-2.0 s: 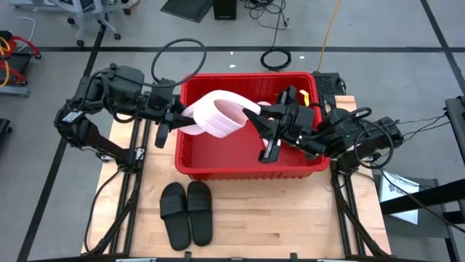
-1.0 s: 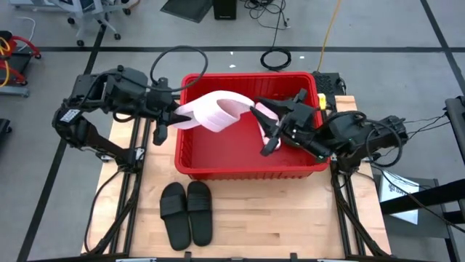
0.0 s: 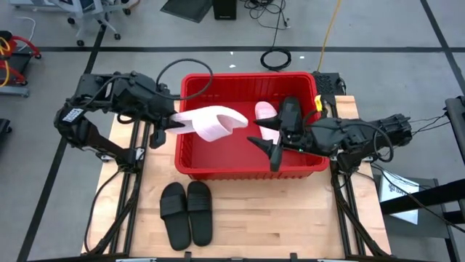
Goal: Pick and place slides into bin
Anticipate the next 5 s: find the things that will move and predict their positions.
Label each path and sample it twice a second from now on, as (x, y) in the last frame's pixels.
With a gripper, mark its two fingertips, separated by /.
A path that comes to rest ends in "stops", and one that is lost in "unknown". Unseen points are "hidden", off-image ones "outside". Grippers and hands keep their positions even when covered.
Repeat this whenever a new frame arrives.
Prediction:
pink slide: (207, 122) (212, 130) (217, 137) (218, 139) (217, 144) (221, 141) (245, 117) (259, 85) (265, 71) (269, 97) (271, 109)
robot's left gripper: (183, 122)/(183, 125) (192, 132)/(192, 135) (194, 132)/(194, 135) (194, 133)/(193, 137) (192, 139)/(192, 144) (188, 127)/(189, 139) (171, 99)/(177, 109) (171, 96)/(178, 106) (172, 96)/(180, 104) stops
robot's right gripper: (248, 136)/(253, 121) (238, 142)/(242, 128) (238, 143)/(241, 132) (239, 139)/(240, 137) (239, 143)/(239, 141) (245, 141)/(245, 139) (272, 115)/(272, 114) (280, 96)/(281, 95) (285, 62)/(286, 61) (276, 100)/(276, 99) (279, 102)/(279, 101)

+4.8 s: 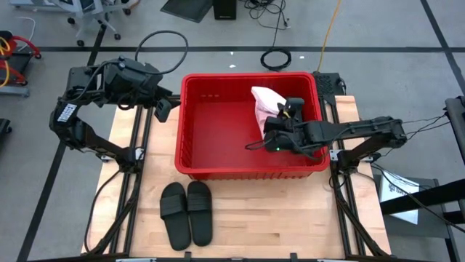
pink slide: (270, 106) (271, 113) (271, 116) (271, 119) (270, 120) (269, 121) (269, 121) (271, 125) stops
robot's left gripper: (172, 94)/(180, 103) (174, 92)/(182, 100) (174, 92)/(182, 100) (174, 92)/(182, 101) (174, 92)/(182, 101) (172, 93)/(180, 102) (172, 93)/(180, 102) (172, 93)/(179, 102) (171, 94)/(179, 103) (171, 94)/(179, 103) (175, 103)/(178, 116)
robot's right gripper: (278, 103)/(278, 103) (279, 109)/(279, 108) (276, 118)/(276, 117) (275, 115)/(276, 114) (274, 120)/(274, 116) (273, 130)/(274, 122) (275, 142)/(276, 133) (272, 154)/(274, 144) (266, 146)/(269, 136) (264, 118)/(269, 110) (269, 110)/(272, 105)

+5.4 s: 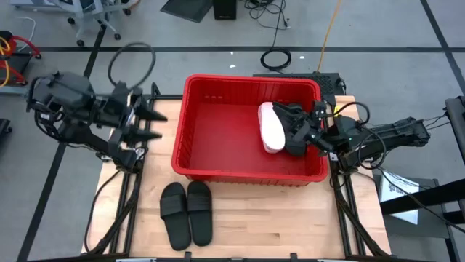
black slide: (200, 213) (200, 213) (200, 213) (200, 213) (200, 213) (200, 213) (200, 213) (200, 213) (200, 213) (200, 215) (205, 226)
robot's left gripper: (167, 121)/(163, 136) (175, 184)/(165, 203) (183, 200)/(177, 219) (179, 219)/(176, 237) (192, 219)/(190, 236) (202, 218)/(202, 234) (204, 213)/(204, 227) (201, 204)/(202, 217) (198, 194)/(200, 206) (199, 199)/(199, 201) (205, 210)/(205, 210)
robot's right gripper: (274, 106)/(273, 103) (287, 115)/(278, 108) (284, 130)/(272, 120) (283, 137)/(271, 127) (291, 143)/(277, 134) (293, 152)/(280, 142) (298, 165)/(283, 155) (298, 172)/(283, 162) (298, 173)/(282, 162) (296, 173)/(281, 163) (293, 175)/(278, 163)

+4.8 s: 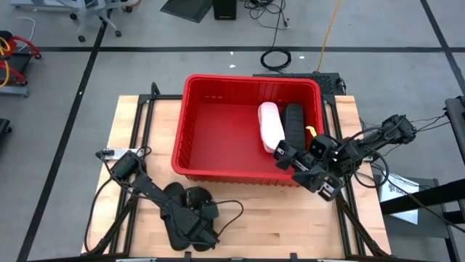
black slide: (201, 218) (211, 239) (222, 239) (224, 225) (215, 185) (220, 148) (231, 124) (239, 122) (246, 119) stops
robot's left gripper: (201, 204)/(201, 205) (213, 219)/(213, 219) (226, 221)/(226, 221) (227, 208)/(227, 208) (220, 160)/(220, 161) (221, 126)/(221, 126) (231, 103)/(231, 103) (239, 105)/(239, 105) (247, 104)/(247, 104) (245, 108)/(245, 108) (245, 110)/(246, 111)
robot's right gripper: (294, 174)/(279, 163) (293, 175)/(278, 163) (290, 177)/(275, 166) (291, 166)/(278, 154) (292, 152)/(283, 137) (301, 140)/(294, 125) (299, 127)/(297, 113) (294, 127)/(292, 113) (294, 123)/(292, 110) (291, 118)/(290, 106) (290, 113)/(290, 102)

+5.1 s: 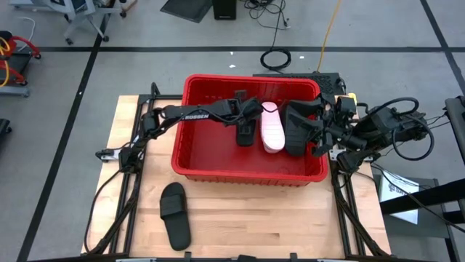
robot's left gripper: (247, 108)/(247, 109) (243, 111)/(243, 112) (247, 111)/(247, 112) (245, 113)/(245, 114) (246, 113)/(246, 114) (246, 112)/(247, 118) (250, 117)/(250, 127) (250, 109)/(252, 119) (247, 100)/(250, 112) (236, 115)/(239, 128) (222, 144)/(224, 159)

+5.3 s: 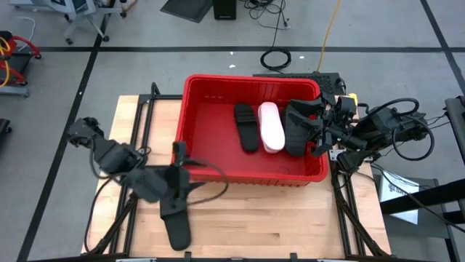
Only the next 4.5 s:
black slide: (175, 215) (175, 215) (175, 215) (175, 215) (175, 215) (175, 215) (176, 212) (175, 213) (168, 213) (164, 213)
robot's left gripper: (208, 164)/(207, 180) (188, 184)/(186, 200) (177, 200)/(175, 214) (179, 213)/(178, 226) (171, 210)/(173, 222) (176, 200)/(178, 211) (179, 196)/(180, 201) (177, 199)/(177, 199) (172, 196)/(172, 196) (177, 206)/(177, 207)

